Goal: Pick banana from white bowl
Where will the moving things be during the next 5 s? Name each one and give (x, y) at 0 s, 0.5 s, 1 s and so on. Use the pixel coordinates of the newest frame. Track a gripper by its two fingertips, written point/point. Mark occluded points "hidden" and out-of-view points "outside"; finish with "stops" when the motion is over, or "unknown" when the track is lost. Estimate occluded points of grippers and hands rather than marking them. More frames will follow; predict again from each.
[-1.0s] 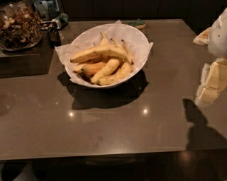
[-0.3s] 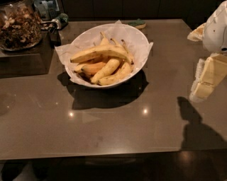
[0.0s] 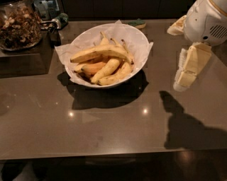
robot gripper: (178, 89)/(168, 32) (161, 81)/(149, 30) (160, 82)/(149, 30) (148, 78)/(136, 28) (137, 74)/(123, 25) (127, 70)/(114, 24) (122, 64)/(111, 24) (116, 60)/(108, 27) (108, 60)/(103, 36) (103, 59)/(100, 39) (103, 57)/(101, 43)

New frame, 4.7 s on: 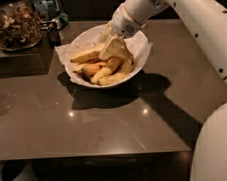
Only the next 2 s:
long yellow banana: (101, 52) (103, 52) (107, 50) (114, 47) (120, 43)
robot gripper: (102, 58)/(100, 41) (104, 57)/(102, 44) (109, 55)/(107, 42) (116, 53)/(114, 37) (123, 50)/(122, 33)

